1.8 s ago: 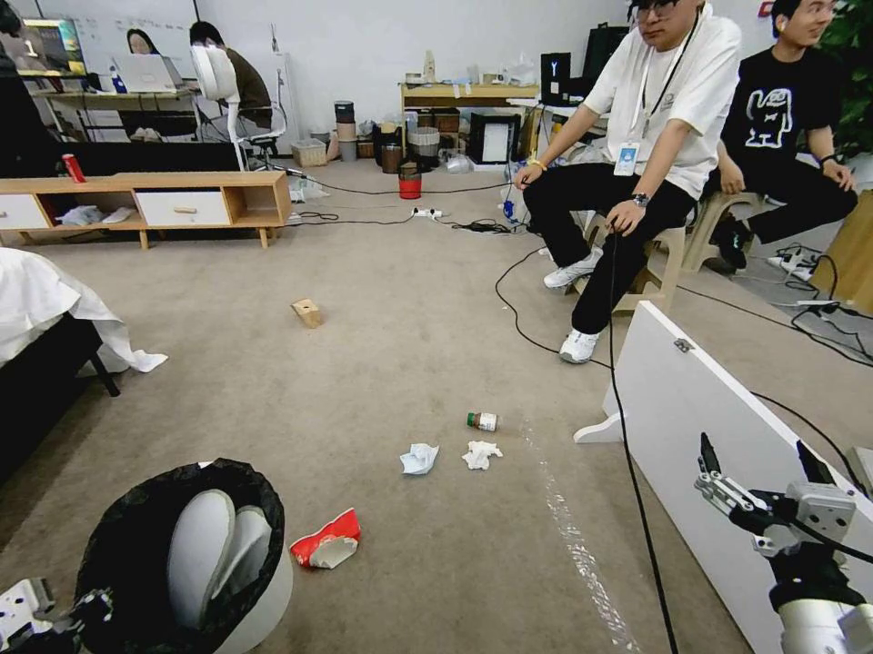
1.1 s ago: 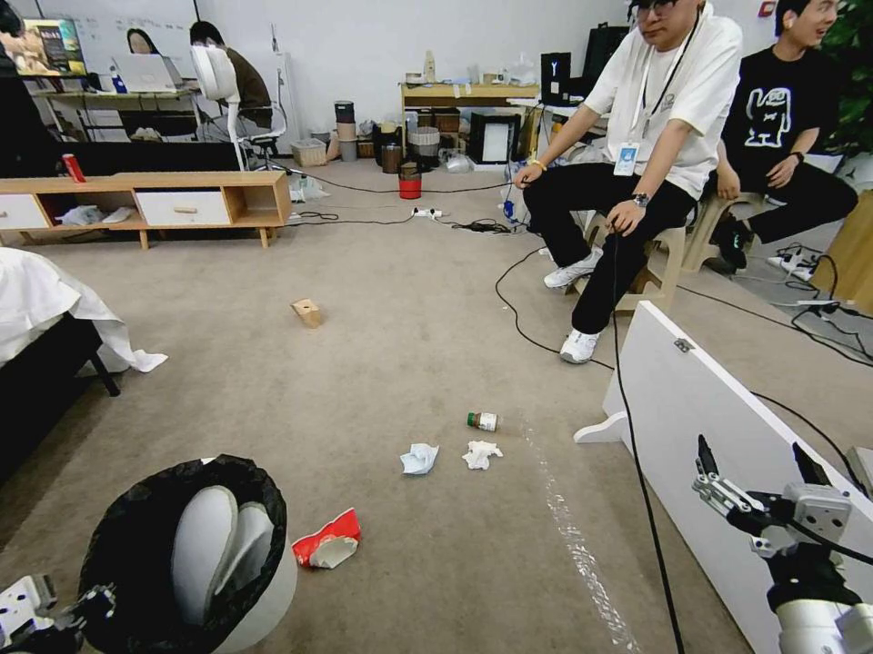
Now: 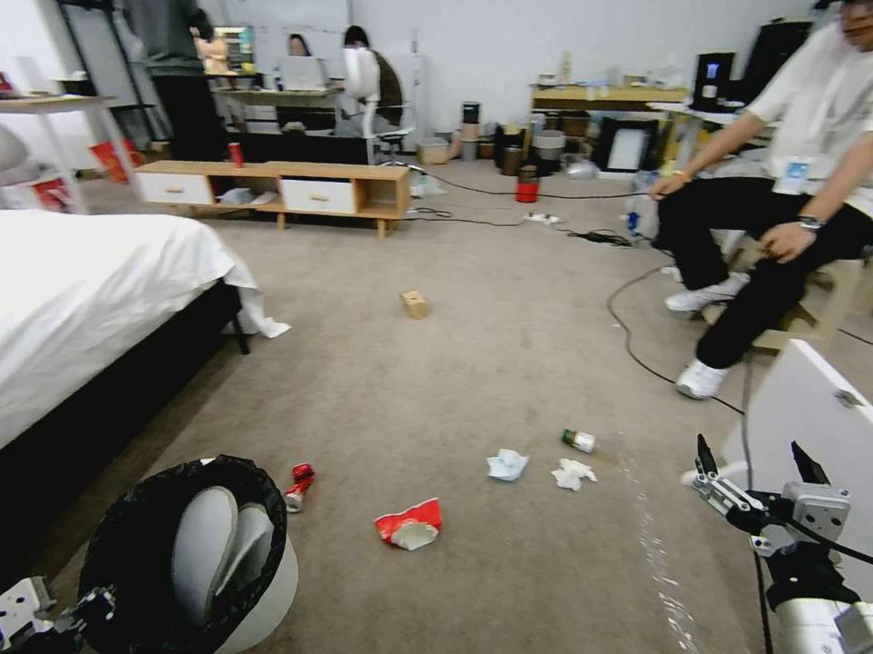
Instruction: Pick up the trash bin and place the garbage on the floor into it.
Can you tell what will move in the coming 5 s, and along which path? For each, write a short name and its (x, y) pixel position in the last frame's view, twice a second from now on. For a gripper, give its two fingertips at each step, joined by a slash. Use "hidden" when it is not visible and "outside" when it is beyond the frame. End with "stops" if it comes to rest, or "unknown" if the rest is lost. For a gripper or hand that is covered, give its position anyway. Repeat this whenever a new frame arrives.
white trash bin with black liner: (188, 561) (188, 563) (187, 564) (186, 564) (185, 564) (183, 564) (188, 566) (195, 569) (201, 572) (200, 576) (196, 579)
crushed red paper cup: (411, 525) (443, 525) (443, 525) (444, 546) (445, 568) (445, 578) stops
crushed red soda can: (299, 488) (336, 477) (336, 477) (332, 494) (328, 514) (327, 522) stops
robot's left gripper: (113, 586)/(115, 585) (115, 587)/(116, 586) (113, 590)/(114, 589) (112, 590)/(113, 589) (110, 590)/(111, 589) (107, 590)/(109, 589) (114, 592)/(116, 591) (124, 598)/(125, 597) (129, 602)/(130, 600) (129, 611)/(131, 610) (121, 620)/(123, 619)
robot's right gripper: (797, 452)/(703, 442) (797, 452)/(703, 442) (793, 450)/(700, 441) (794, 447)/(700, 441) (793, 446)/(699, 440) (788, 442)/(695, 438) (741, 453)/(660, 454) (660, 494)/(601, 513) (622, 524)/(575, 556) (562, 503)/(521, 536) (516, 523)/(478, 559)

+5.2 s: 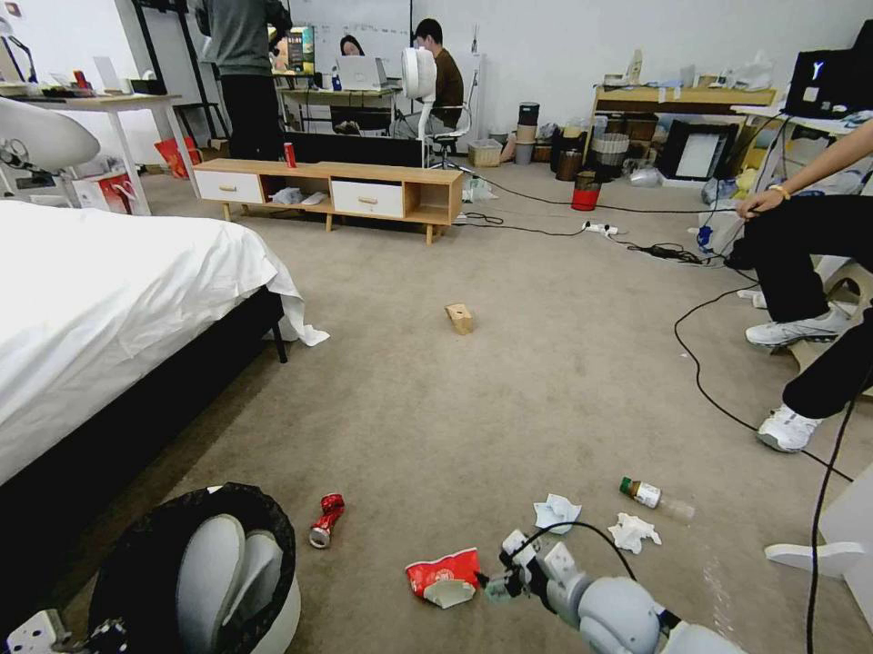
white trash bin with black liner: (195, 579) (192, 579) (179, 579) (178, 579) (177, 579) (180, 580) (186, 580) (193, 579) (203, 577) (226, 562) (244, 545)
crushed red paper cup: (445, 578) (445, 578) (445, 578) (445, 578) (445, 578) (442, 577) (439, 576) (448, 574) (470, 550) (480, 440) (407, 350)
robot's left gripper: (120, 620)/(122, 618) (118, 621)/(120, 619) (99, 626)/(101, 624) (97, 624)/(98, 623) (99, 626)/(101, 624) (105, 627)/(106, 626) (109, 626)/(111, 625) (117, 623)/(119, 621) (130, 619)/(132, 618) (155, 591)/(156, 590) (175, 558)/(177, 557)
robot's right gripper: (513, 539)/(477, 576) (500, 540)/(468, 578) (465, 534)/(435, 573) (462, 553)/(433, 595) (477, 563)/(451, 605) (461, 544)/(437, 586) (443, 567)/(429, 594) (444, 584)/(442, 588) (482, 556)/(482, 556) (489, 436)/(488, 436) (394, 339)/(394, 339)

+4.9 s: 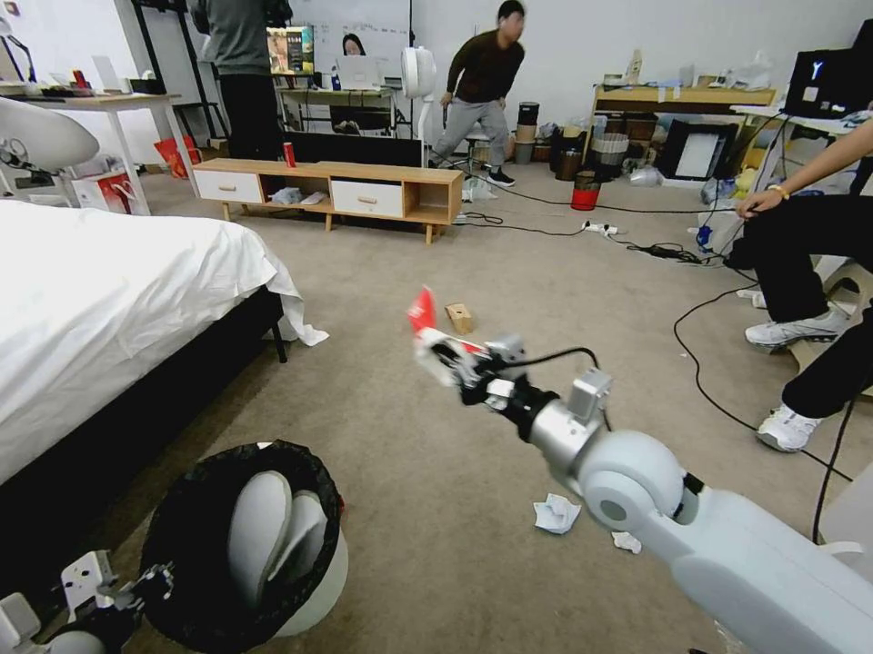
crushed red paper cup: (439, 339) (280, 392) (155, 451) (195, 501) (228, 503) (254, 507) (267, 510) (259, 529) (267, 570) (263, 571) (260, 573)
robot's left gripper: (173, 562)/(175, 561) (175, 555)/(176, 554) (175, 546)/(176, 545) (175, 543)/(177, 542) (177, 542)/(179, 541) (181, 543)/(183, 542) (184, 542)/(186, 541) (182, 543)/(184, 542) (180, 543)/(181, 542) stops
robot's right gripper: (431, 344)/(431, 344) (237, 370)/(237, 371) (160, 485)/(160, 486) (217, 517)/(217, 518) (245, 518)/(245, 518) (268, 520)/(268, 520) (277, 520)/(276, 521) (270, 497)/(236, 528) (278, 481)/(215, 538) (272, 457)/(206, 513) (358, 347)/(292, 378)

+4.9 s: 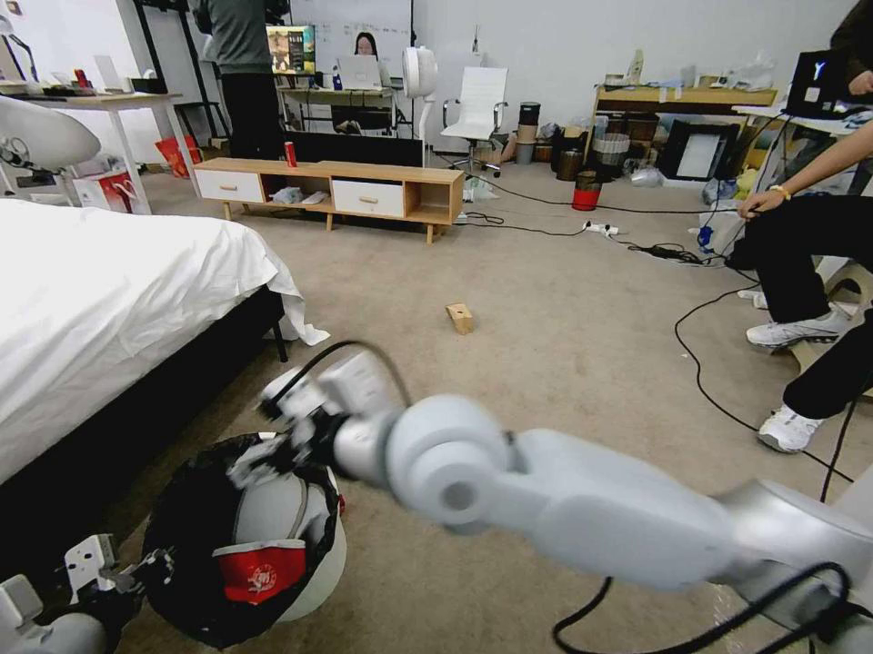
white trash bin with black liner: (244, 541) (243, 544) (240, 546) (232, 560) (229, 567) stops
crushed red paper cup: (261, 572) (258, 575) (256, 579) (249, 601) (245, 612) stops
crushed red soda can: (327, 522) (327, 522) (327, 522) (327, 522) (327, 522) (330, 521) (342, 517) (354, 513) (371, 509) (389, 506) (401, 507)
robot's left gripper: (174, 546)/(176, 545) (172, 550)/(174, 549) (169, 556)/(170, 555) (163, 578)/(165, 577) (153, 591)/(154, 589) (158, 591)/(159, 590) (156, 591)/(158, 590) (154, 593)/(156, 592) (155, 593)/(156, 592) (153, 597)/(155, 596) (153, 600)/(154, 599)
robot's right gripper: (317, 385)/(249, 427) (489, 256)/(430, 265) (696, 261)/(622, 269) (739, 329)/(654, 338) (751, 345)/(666, 347) (749, 353)/(665, 353) (741, 353)/(658, 354) (735, 354)/(654, 355) stops

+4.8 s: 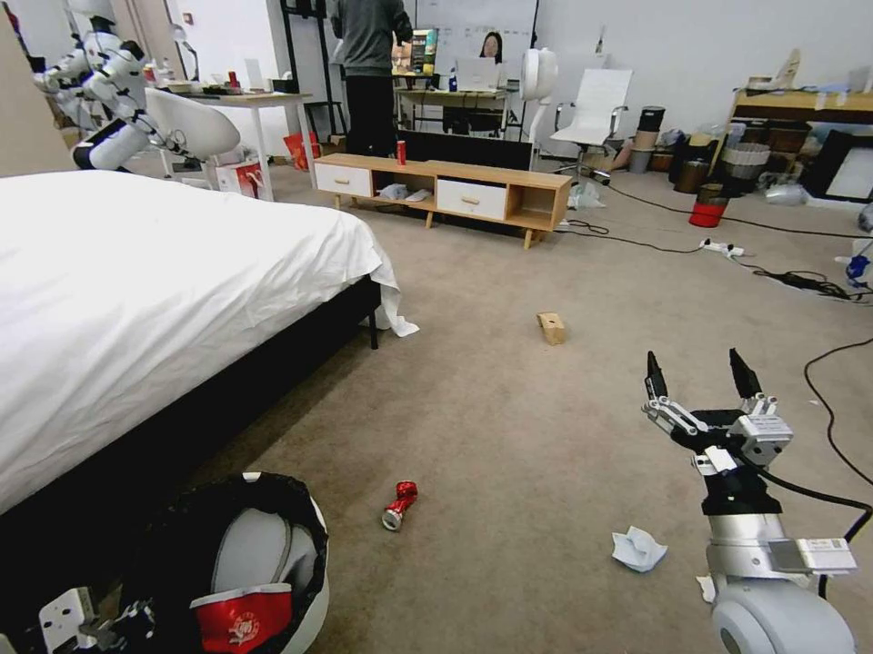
crushed red soda can: (400, 505) (402, 509) (405, 513) (405, 535) (404, 562) (404, 578) (404, 578) (411, 576) (421, 575) (436, 575) (445, 575)
robot's right gripper: (734, 358)/(653, 360) (734, 358)/(652, 361) (728, 359)/(647, 364) (723, 361)/(643, 367) (718, 363)/(639, 368) (716, 364)/(638, 369) (713, 366)/(636, 372) stops

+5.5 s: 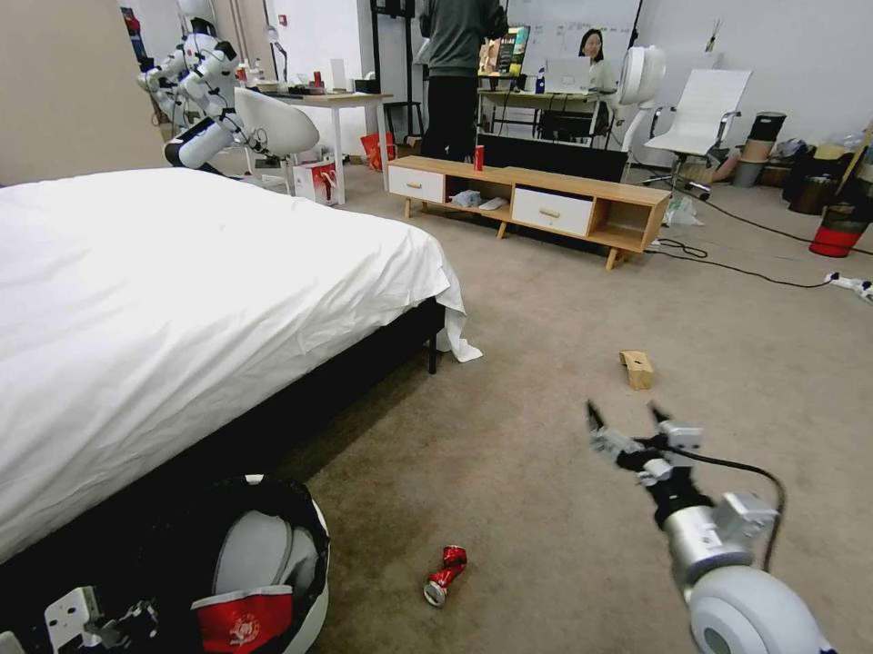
robot's left gripper: (155, 598)/(156, 597) (158, 597)/(159, 596) (157, 606)/(159, 605) (154, 612)/(155, 611) (155, 617)/(156, 616) (158, 619)/(160, 617) (160, 619)/(162, 618) (161, 619)/(163, 617) (163, 621)/(164, 619) (165, 619)/(167, 618) (179, 597)/(181, 596)
robot's right gripper: (651, 410)/(590, 407) (555, 493)/(505, 479) (505, 541)/(458, 522) (469, 558)/(426, 539) (466, 563)/(426, 545) (476, 565)/(437, 550) (469, 565)/(429, 554) (471, 569)/(433, 561) (467, 571)/(444, 567) (469, 576)/(448, 573) (473, 490)/(452, 487)

